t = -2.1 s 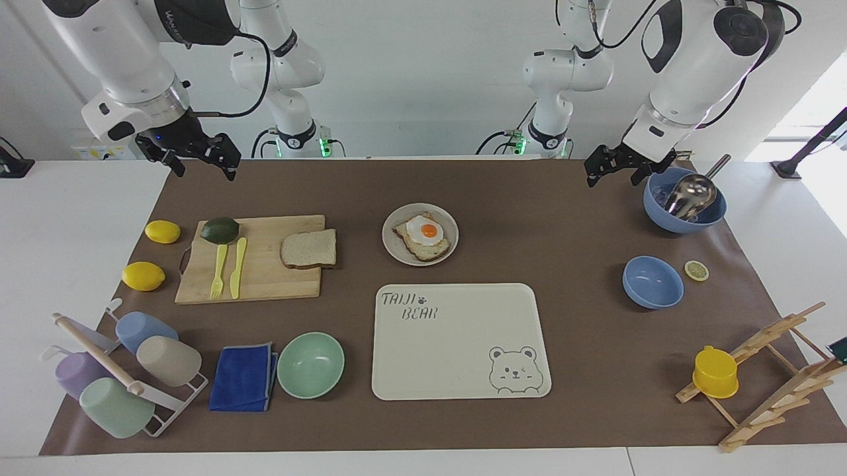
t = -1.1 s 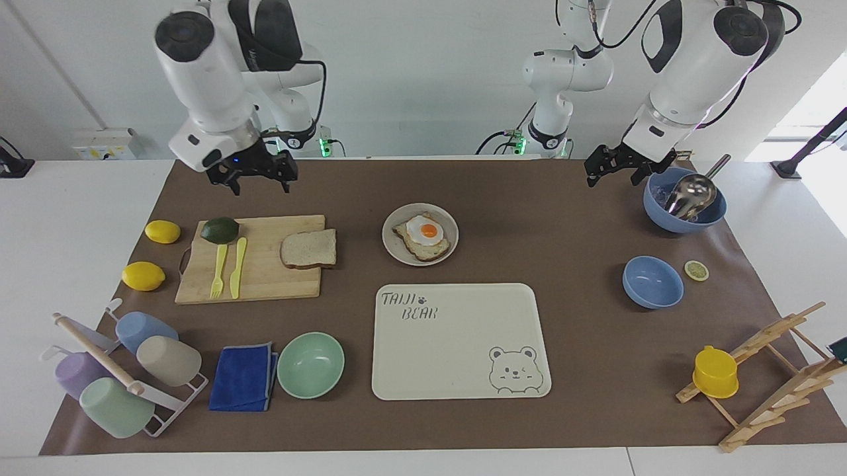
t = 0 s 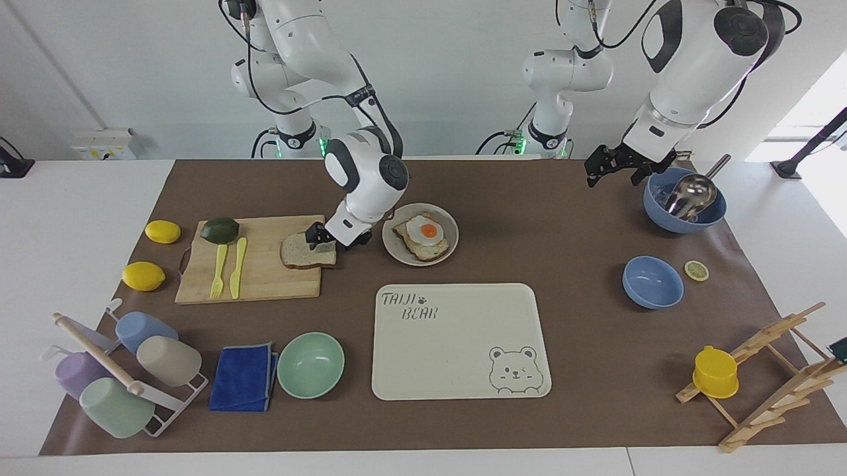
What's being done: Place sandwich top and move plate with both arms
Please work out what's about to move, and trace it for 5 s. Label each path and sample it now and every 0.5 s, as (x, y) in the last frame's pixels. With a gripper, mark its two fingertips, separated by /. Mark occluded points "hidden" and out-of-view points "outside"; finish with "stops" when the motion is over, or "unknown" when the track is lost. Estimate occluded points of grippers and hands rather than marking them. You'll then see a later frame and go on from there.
plain bread slice: (308, 249) (308, 249) (314, 247) (354, 238) (410, 225) (418, 226) stops
robot's left gripper: (593, 183)/(633, 181) (593, 183)/(633, 181) (593, 183)/(633, 181) (593, 183)/(633, 181) (593, 183)/(633, 181) (593, 183)/(633, 181) (591, 182)/(632, 180) (588, 181)/(629, 179) (518, 202)/(555, 198) (461, 222)/(492, 217) (450, 221)/(475, 217)
robot's right gripper: (312, 247)/(345, 248) (314, 248)/(338, 248) (331, 241)/(335, 241) (402, 211)/(405, 211) (423, 216)/(426, 216) (426, 214)/(438, 213) (401, 224)/(437, 224) (269, 189)/(312, 196) (209, 178)/(254, 179) (203, 182)/(247, 184) (192, 181)/(236, 183)

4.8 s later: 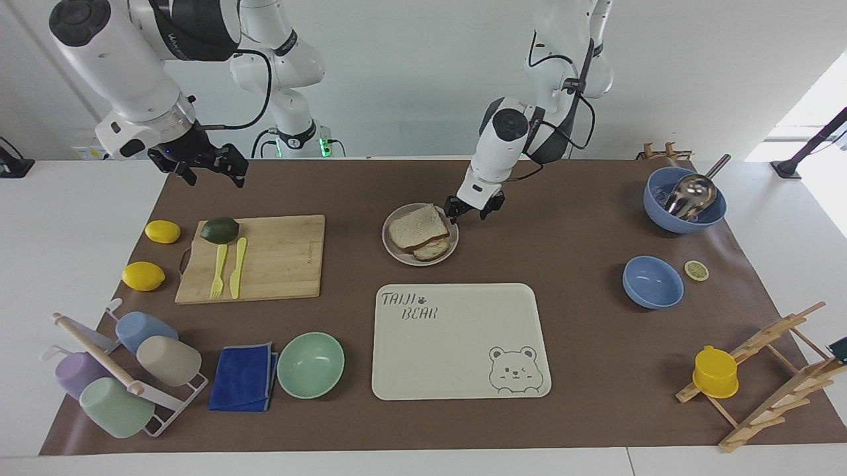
plain bread slice: (417, 229) (417, 229) (417, 229) (416, 228) (417, 225) (436, 233) (449, 246) (475, 331) (465, 335) stops
round beige plate: (421, 234) (421, 234) (421, 234) (420, 234) (423, 233) (444, 240) (458, 252) (484, 336) (474, 341) stops
bread slice with egg topping: (421, 238) (421, 238) (421, 238) (420, 237) (422, 236) (444, 244) (458, 257) (485, 343) (474, 348) stops
robot's left gripper: (451, 221)/(479, 217) (445, 221)/(467, 218) (445, 225)/(462, 222) (447, 224)/(455, 223) (449, 224)/(450, 224) (465, 228)/(466, 228) (518, 254)/(519, 254) (523, 317)/(525, 317) (510, 326)/(512, 326) (506, 327)/(523, 323) (570, 303)/(603, 294)

